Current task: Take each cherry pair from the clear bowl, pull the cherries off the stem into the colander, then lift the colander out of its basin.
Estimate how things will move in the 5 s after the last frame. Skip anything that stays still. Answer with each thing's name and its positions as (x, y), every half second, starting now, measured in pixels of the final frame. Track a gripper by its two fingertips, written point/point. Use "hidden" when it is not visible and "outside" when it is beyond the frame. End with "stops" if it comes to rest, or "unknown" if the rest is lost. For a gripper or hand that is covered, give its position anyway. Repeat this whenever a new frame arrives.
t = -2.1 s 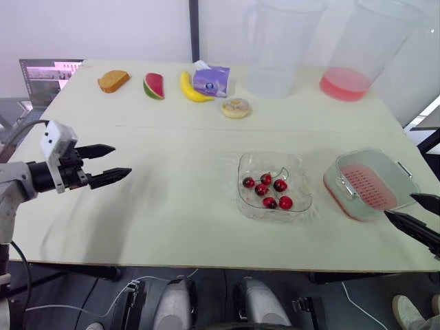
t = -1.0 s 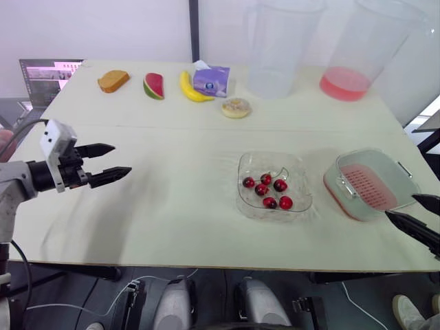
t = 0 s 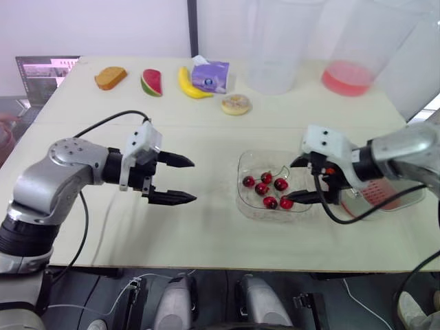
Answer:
red cherry: (286, 202) (288, 203) (288, 205) (289, 206) (289, 207) (288, 204) (281, 189) (274, 167) (267, 163) stops
red cherry: (270, 203) (271, 203) (272, 204) (272, 205) (272, 205) (273, 202) (264, 187) (256, 167) (250, 168) stops
green cherry stem: (276, 193) (278, 194) (280, 195) (280, 196) (280, 196) (279, 193) (273, 175) (263, 152) (256, 154) stops
left gripper: (195, 165)/(197, 198) (199, 165)/(203, 199) (202, 165)/(205, 199) (202, 163)/(206, 197) (201, 160)/(206, 193) (202, 159)/(207, 192) (204, 156)/(209, 188) (215, 142)/(223, 172) (242, 135)/(254, 158) (250, 141)/(258, 156) (259, 147)/(262, 153)
right gripper: (289, 166)/(284, 197) (291, 176)/(289, 205) (290, 184)/(288, 211) (290, 189)/(289, 212) (289, 195)/(290, 212) (287, 197)/(290, 210) (280, 182)/(283, 195) (274, 161)/(276, 174) (263, 157)/(266, 170) stops

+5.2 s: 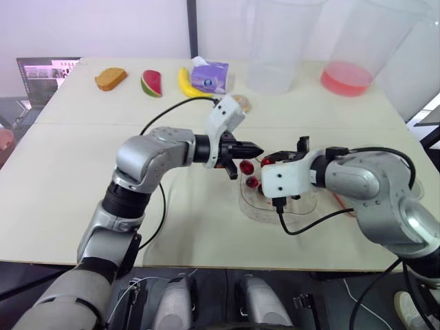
red cherry: (267, 164) (258, 160) (248, 160) (245, 162) (244, 161) (243, 161) (243, 161) (244, 160) (244, 160) (283, 154) (333, 147)
red cherry: (247, 167) (238, 162) (228, 160) (224, 160) (224, 159) (224, 158) (225, 158) (225, 157) (225, 157) (224, 156) (222, 155)
green cherry stem: (255, 155) (247, 152) (236, 151) (232, 152) (232, 151) (231, 150) stops
left gripper: (262, 149)/(264, 152) (254, 145)/(256, 148) (245, 144)/(246, 147) (241, 145)/(243, 148) (241, 144)/(243, 147) (241, 143)/(243, 146) (242, 143)/(243, 145) (242, 142)/(244, 145) (243, 142)/(244, 144) (241, 140)/(242, 143) (238, 139)/(240, 141)
right gripper: (264, 157)/(267, 171) (267, 147)/(262, 174) (255, 146)/(245, 176) (245, 149)/(236, 174) (243, 148)/(235, 170) (242, 147)/(235, 166) (241, 149)/(235, 165) (241, 151)/(235, 165) (241, 153)/(235, 166) (279, 149)/(273, 158) (327, 143)/(321, 149)

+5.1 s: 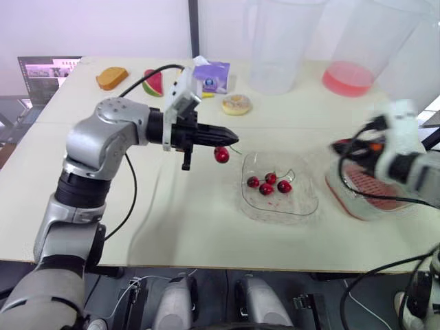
red cherry: (342, 146) hidden hidden hidden hidden hidden hidden hidden (383, 197) stops
red cherry: (221, 155) (221, 154) (221, 154) (223, 153) (227, 151) (226, 150) (253, 153) (297, 159) (342, 165) (371, 175) (357, 184)
right gripper: (336, 142)/(331, 147) (317, 146)/(307, 159) (298, 150)/(284, 170) (268, 147)/(252, 172) (223, 135)/(208, 159) (221, 140)/(211, 156) (247, 146)/(240, 158) (291, 153)/(288, 164) (335, 160)/(335, 169) (365, 170)/(367, 179) (359, 158)/(371, 178)

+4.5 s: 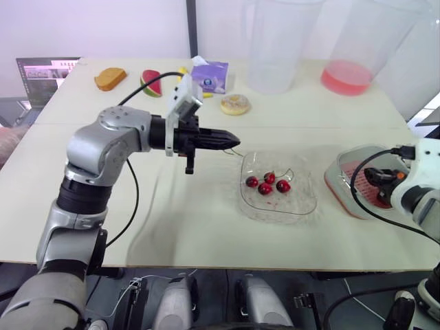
red cherry: (371, 175) (357, 184) (353, 176) hidden hidden hidden hidden hidden hidden hidden hidden
green cherry stem: (233, 150) (233, 150) (229, 151) (197, 164) (166, 177) stops
left gripper: (239, 140)/(241, 143) (239, 140)/(241, 143) (234, 142)/(236, 144) (200, 156)/(202, 158) (166, 170)/(168, 172) (167, 148)/(177, 160) (168, 126)/(186, 148) (198, 159)/(198, 197) (206, 153)/(206, 192) (207, 152)/(208, 191) (209, 151)/(211, 189)
right gripper: (365, 170)/(367, 179) (359, 158)/(371, 178) (313, 151)/(295, 179) (295, 157)/(280, 188) (278, 164)/(266, 197) (279, 165)/(267, 198) (280, 167)/(267, 199) (299, 174)/(283, 201) (295, 167)/(279, 194) (290, 172)/(279, 196) (284, 178)/(280, 198)

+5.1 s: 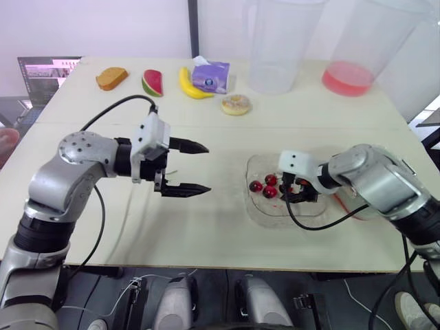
red cherry: (286, 188) (284, 189) (288, 166) (264, 159) (252, 157) (250, 158) (251, 156) (252, 157) (252, 157) (256, 153) (260, 148)
red cherry: (271, 180) (269, 182) (272, 162) (248, 159) (236, 158) (234, 159) (235, 160) (236, 157) (237, 158) (232, 157) (228, 155)
green cherry stem: hidden hidden (286, 153) (262, 144) (252, 142) (250, 144) (252, 143) (252, 140) (253, 142) (250, 141) (247, 141)
left gripper: (210, 151)/(211, 189) (210, 151)/(212, 188) (215, 141)/(219, 177) (233, 133)/(244, 150) (246, 129)/(256, 136) (256, 129)/(258, 131) (254, 129)/(256, 131) stops
right gripper: (283, 179)/(280, 198) (281, 182)/(281, 194) (283, 160)/(283, 171) (258, 153)/(259, 166) (246, 151)/(248, 164) (243, 152)/(245, 165) (245, 150)/(247, 163) (245, 150)/(247, 164) (246, 151)/(248, 164) (247, 145)/(247, 168) (248, 139)/(247, 172)

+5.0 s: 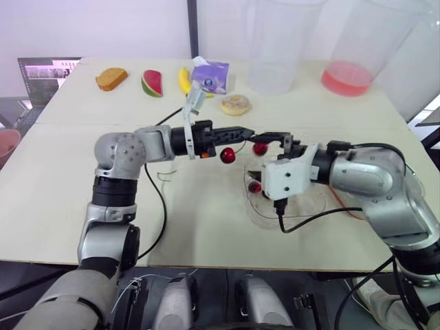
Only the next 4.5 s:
red cherry: (260, 148) (246, 153) (241, 155) (243, 153) (253, 176) (306, 156) (375, 165) (359, 181) hidden hidden
red cherry: (228, 155) (220, 158) (219, 157) (221, 155) (222, 153) (216, 148) (217, 152) (219, 152) (222, 150) (225, 149)
green cherry stem: (247, 141) (240, 143) (239, 142) (242, 140) (241, 140) (233, 135) (234, 138) (235, 138) (240, 135) (243, 134)
left gripper: (253, 131)/(255, 133) (247, 133)/(248, 135) (245, 133)/(247, 135) (248, 128)/(250, 131) (250, 126)/(251, 129) (241, 124)/(242, 126) (241, 127)/(243, 129) (242, 126)/(244, 129) (247, 122)/(249, 125) (250, 119)/(252, 122)
right gripper: (248, 139)/(247, 172) (248, 140)/(240, 173) (238, 142)/(226, 175) (239, 145)/(230, 161) (249, 168)/(241, 182) (301, 151)/(291, 160) (367, 158)/(365, 168) (338, 165)/(344, 185) (276, 155)/(268, 177) (233, 143)/(219, 167)

